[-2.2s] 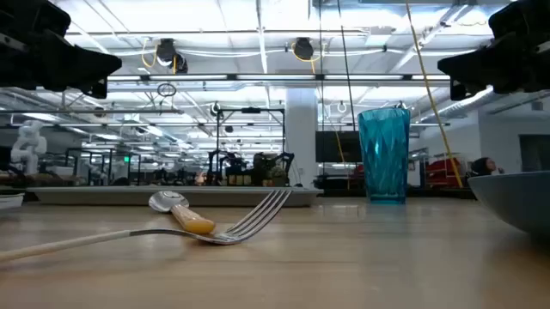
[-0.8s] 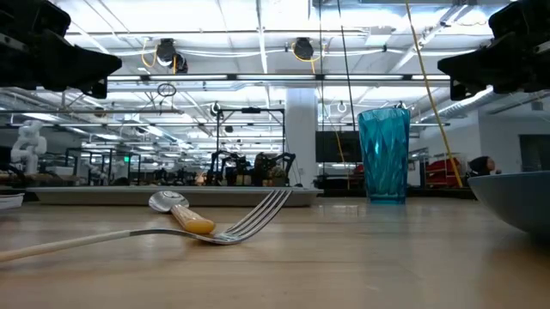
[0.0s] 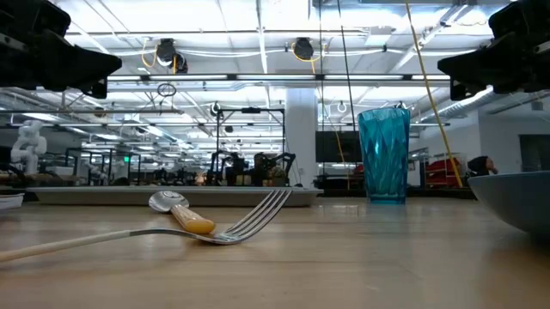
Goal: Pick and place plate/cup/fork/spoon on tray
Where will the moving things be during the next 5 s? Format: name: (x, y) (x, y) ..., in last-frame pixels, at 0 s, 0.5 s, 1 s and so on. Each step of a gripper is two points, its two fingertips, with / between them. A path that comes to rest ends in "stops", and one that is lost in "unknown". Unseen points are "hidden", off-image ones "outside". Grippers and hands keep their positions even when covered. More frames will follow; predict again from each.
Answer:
robot's left gripper: (118, 62)/(115, 60) (118, 62)/(115, 60) (118, 62)/(115, 60) (118, 62)/(115, 60) (118, 62)/(115, 60) (118, 62)/(115, 60) (119, 57)/(115, 56) (118, 35)/(115, 32) (130, 15)/(127, 12) outside (200, 12)/(199, 9)
robot's right gripper: (443, 72)/(443, 72) (443, 72)/(443, 72) (443, 72)/(443, 72) (443, 70)/(443, 70) (440, 47)/(440, 47) (423, 2)/(423, 2) outside outside (355, 14)/(355, 14) (352, 38)/(352, 38) (348, 36)/(350, 43)

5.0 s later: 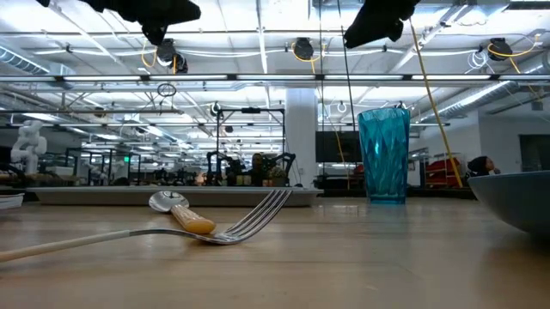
teal faceted plastic cup: (384, 154) (384, 154) (384, 154) (384, 154) (384, 154) (385, 154) (387, 154) (386, 154) (385, 154) (387, 153) (388, 141)
robot's left gripper: (200, 12)/(199, 9) (203, 16)/(202, 13) (204, 20)/(205, 17) (208, 11)/(209, 9) (221, 15)/(221, 13) (222, 8)/(222, 6) (222, 7)/(222, 5) (222, 6)/(222, 5) outside stops
robot's right gripper: (348, 36)/(350, 43) (351, 46)/(352, 52) (375, 69)/(371, 71) (383, 85)/(377, 86) (384, 106)/(378, 105) (390, 108)/(387, 109) (389, 109)/(389, 109) (388, 109)/(388, 109) (391, 109)/(387, 109) (397, 124)/(394, 124) (394, 119)/(394, 119)

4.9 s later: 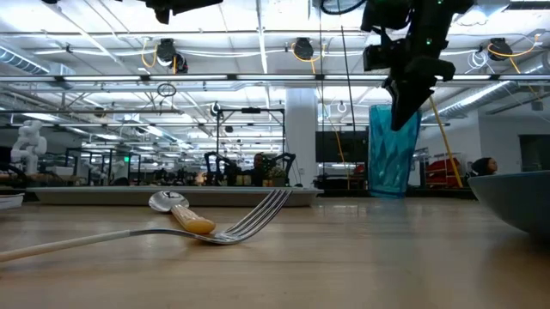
teal faceted plastic cup: (392, 149) (371, 105) (350, 61) (330, 47) (311, 54) (293, 66) (283, 101) (287, 125) (291, 140) (291, 148) (289, 151)
robot's left gripper: outside (223, 1)/outside outside (223, 7)/(223, 5) (222, 1)/outside outside (219, 2)/outside (218, 8)/(218, 6) stops
robot's right gripper: (394, 123)/(394, 123) (372, 67)/(372, 67) (357, 23)/(357, 23) (338, 21)/(338, 21) (319, 43)/(319, 43) (300, 40)/(300, 40) (292, 87)/(292, 87) (293, 105)/(293, 105) (298, 121)/(298, 121) (295, 129)/(295, 129) (297, 134)/(296, 134)

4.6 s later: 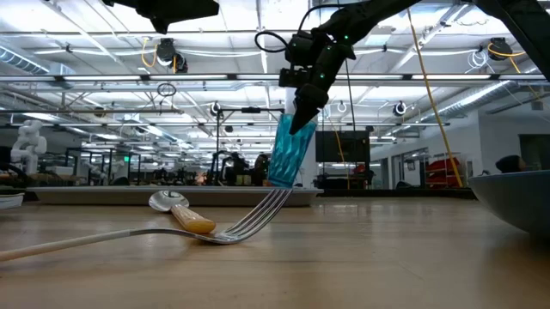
robot's left gripper: (218, 8)/(218, 7) (218, 8)/(218, 6) (218, 8)/(218, 6) (218, 8)/(218, 7) (219, 7)/(219, 5) (219, 6)/(219, 4) (219, 3)/(219, 1) outside outside outside outside
robot's right gripper: (294, 129)/(294, 129) (297, 134)/(296, 134) (293, 132)/(293, 132) (290, 131)/(291, 130) (295, 108)/(295, 109) (311, 77)/(313, 81) (368, 34)/(362, 45) outside/(444, 20) outside outside outside

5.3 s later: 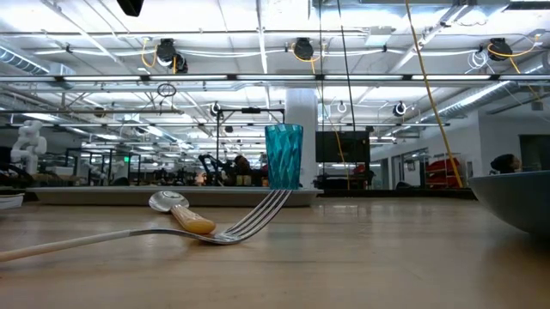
dark blue-gray plate: (526, 201) (517, 203) (492, 203) (481, 157) (438, 106) (339, 102) (286, 112) (234, 122) (203, 136) (203, 155) (202, 174)
robot's left gripper: outside outside outside outside outside outside (190, 12)/(190, 10) (189, 22)/(189, 20) stops
robot's right gripper: outside outside outside outside (504, 70)/(504, 70) (396, 80)/(396, 80) (298, 77)/(298, 77) (261, 112)/(261, 112) (239, 119)/(239, 119) (237, 155)/(237, 155) (241, 158)/(239, 156)

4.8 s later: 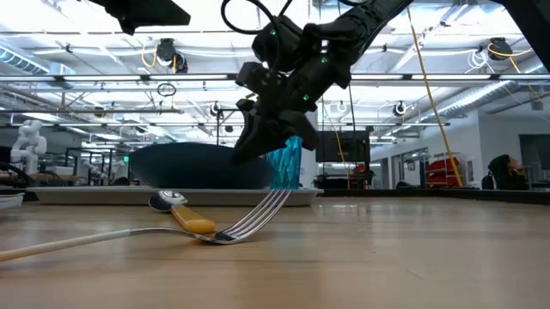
dark blue-gray plate: (202, 167) (202, 185) (202, 185) (202, 185) (202, 185) (202, 185) (209, 185) (214, 185) stops
robot's left gripper: (191, 20)/(191, 18) (191, 20)/(191, 19) (191, 28)/(191, 27) (200, 85)/(200, 84) (125, 150)/(125, 151) (127, 173)/(128, 173) (137, 188)/(137, 189) (136, 190)/(136, 190) (177, 124)/(177, 123) (193, 81)/(193, 81) (173, 129)/(173, 128)
robot's right gripper: (241, 158)/(240, 157) (244, 160)/(242, 157) (304, 104)/(302, 104) (375, 108)/(372, 107) (380, 84)/(377, 84) (376, 81)/(373, 80) (376, 80)/(373, 79) (376, 80)/(373, 79) (376, 84)/(373, 84) (396, 66)/(391, 69) (395, 27)/(390, 32)

